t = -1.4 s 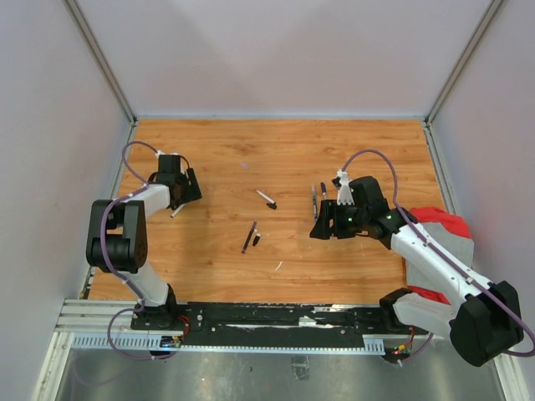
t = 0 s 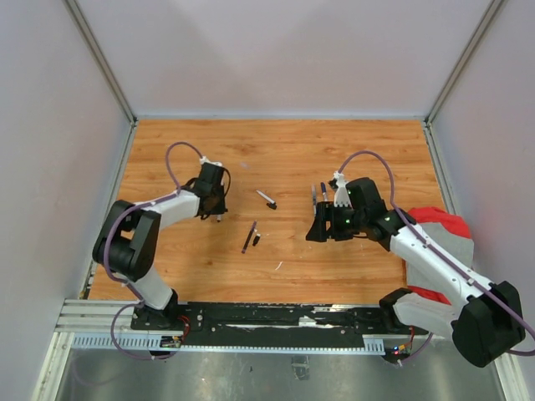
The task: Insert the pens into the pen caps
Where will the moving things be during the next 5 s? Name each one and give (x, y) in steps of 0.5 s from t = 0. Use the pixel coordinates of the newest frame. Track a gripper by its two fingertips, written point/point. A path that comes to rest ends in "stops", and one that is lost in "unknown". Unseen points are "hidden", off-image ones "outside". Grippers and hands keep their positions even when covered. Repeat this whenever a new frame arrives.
purple pen: (249, 237) (249, 237) (249, 237) (249, 237) hidden hidden hidden (270, 227) (272, 230) (272, 233) (269, 236)
white pen: (219, 211) (242, 215) (265, 220) (288, 225) (288, 225) (288, 225) (288, 225) hidden hidden hidden hidden
robot's left gripper: (220, 210)/(222, 210) (281, 216)/(282, 216) (280, 219)/(290, 222) (248, 236)/(260, 239) (242, 246)/(251, 248) (243, 244)/(248, 245) (242, 238)/(244, 238) (262, 237)/(263, 237) (270, 238)/(271, 239) (271, 243)/(274, 244) (269, 243)/(275, 245)
robot's right gripper: (307, 237)/(323, 235) (314, 231)/(331, 230) (319, 230)/(337, 229) (318, 235)/(336, 235) (316, 236)/(334, 236) (316, 236)/(334, 236) (309, 233)/(327, 234) (286, 229)/(299, 232) (273, 229)/(284, 232) (270, 226)/(272, 227) (264, 232)/(265, 232)

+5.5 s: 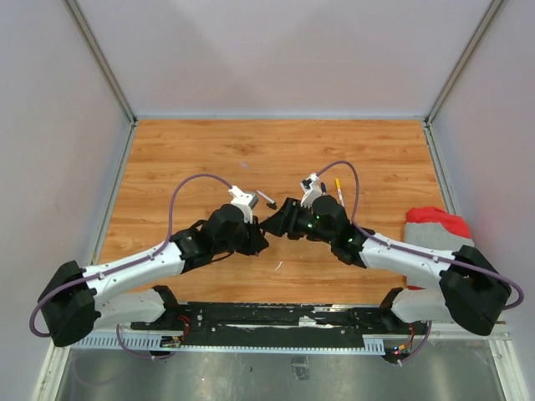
purple pen: (262, 237) (224, 199) (203, 205) (200, 209) stops
robot's left gripper: (266, 243)/(268, 243) (231, 202)/(233, 202) (205, 210)/(207, 210) stops
robot's right gripper: (260, 225)/(270, 226) (273, 197)/(296, 190) (246, 177)/(264, 165) (238, 169)/(254, 157) (238, 168)/(249, 160) (240, 168)/(245, 163) (242, 166)/(243, 165) (240, 159)/(241, 158) (271, 195)/(272, 194) (308, 255)/(310, 254) (306, 260)/(310, 259)

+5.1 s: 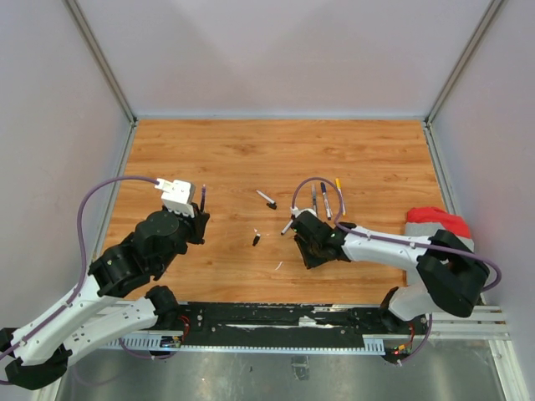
purple pen: (201, 211) (206, 210) (213, 208) (226, 211) (254, 222) (261, 226) (262, 228) stops
clear pen cap: hidden hidden hidden hidden (296, 205) (302, 190) (297, 178) (286, 176) (275, 186) (271, 191) (269, 194)
robot's left gripper: (206, 213)/(209, 213) (207, 213)/(209, 213) (209, 213)/(211, 214) (236, 215)/(238, 215) (265, 225)/(267, 226) (267, 232)/(269, 233) (271, 235)/(272, 236) stops
robot's right gripper: (306, 263)/(311, 261) (307, 263)/(311, 261) (310, 258)/(312, 257) (301, 225)/(304, 224) (294, 215)/(295, 214) (298, 192)/(300, 191) (294, 180)/(295, 179) (281, 179)/(282, 178) (271, 191)/(271, 189) (267, 195)/(268, 194) (265, 198)/(266, 197)

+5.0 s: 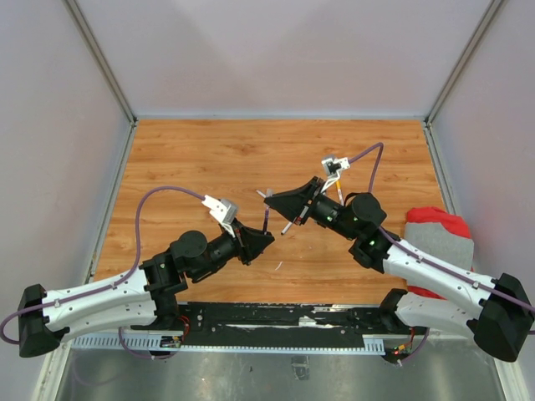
clear pen cap: (269, 194) (269, 195) (270, 197) (272, 195) (274, 192) (276, 191) (274, 196) (273, 200) (272, 203) (270, 205) (270, 207)
robot's right gripper: (265, 198)/(267, 197) (265, 200)/(266, 199) (266, 202)/(267, 201) (278, 195)/(279, 193) (281, 196)/(282, 193) (272, 194)/(273, 192) (270, 200)/(271, 199) (269, 203)/(270, 202) (269, 206)/(270, 205) (267, 211)/(268, 209) (266, 211)/(267, 210)

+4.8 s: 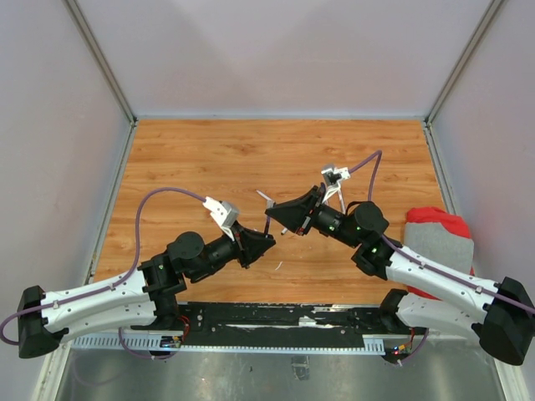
purple pen: (266, 233) (267, 236) (268, 241) (267, 248) (269, 246) (267, 236) (266, 227) (268, 227) (271, 230) (270, 232) (264, 241)
clear pen cap: (269, 206) (271, 209) (273, 216) (271, 224) (271, 223) (268, 212) (264, 204) (266, 203) hidden hidden hidden
robot's left gripper: (274, 238)/(275, 239) (274, 238)/(275, 239) (275, 247)/(276, 248) (273, 253)/(275, 254) (275, 253)/(276, 255) (276, 239)/(277, 240) (273, 232)/(274, 233) (276, 233)/(278, 234) (279, 235)/(280, 236) (278, 236)/(280, 237) (271, 246)/(272, 247)
robot's right gripper: (266, 211)/(267, 209) (267, 213)/(268, 211) (270, 224)/(271, 223) (265, 232)/(266, 231) (267, 232)/(269, 231) (270, 238)/(274, 233) (286, 236)/(303, 222) (271, 201)/(290, 189) (261, 203)/(268, 197) (263, 205)/(265, 204) (257, 219)/(259, 218)

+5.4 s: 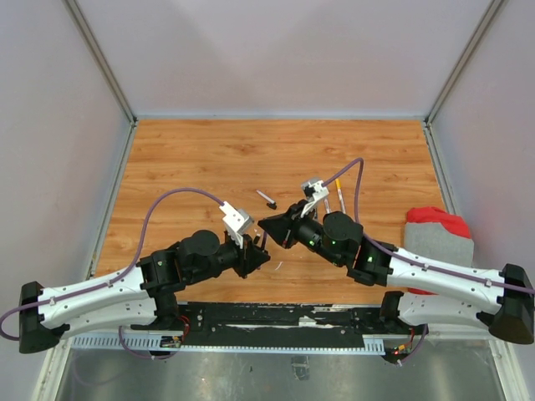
purple pen: (262, 246) (269, 239) (269, 230) (269, 229) (269, 229) (270, 230) (278, 227) (301, 221) (311, 218) (309, 214) (305, 211)
clear pen cap: hidden hidden (267, 206) (266, 206) (267, 207) (268, 207) (275, 204) (296, 197) (305, 195) hidden hidden
robot's left gripper: (268, 252)/(270, 253) (278, 244)/(279, 245) (277, 236)/(279, 237) (277, 235)/(278, 236) (279, 236)/(280, 237) (279, 237)/(281, 239) (271, 231)/(284, 242) (252, 215)/(272, 222) (217, 206)/(241, 213) (209, 204)/(234, 213) (209, 205)/(233, 213)
robot's right gripper: (259, 224)/(261, 223) (266, 215)/(270, 212) (284, 229)/(295, 217) (281, 234)/(289, 226) (269, 229)/(274, 225) (265, 227)/(268, 224) (270, 224)/(271, 223) (301, 212)/(303, 212) (308, 218)/(310, 218) (311, 204)/(312, 204) (303, 206)/(305, 206)

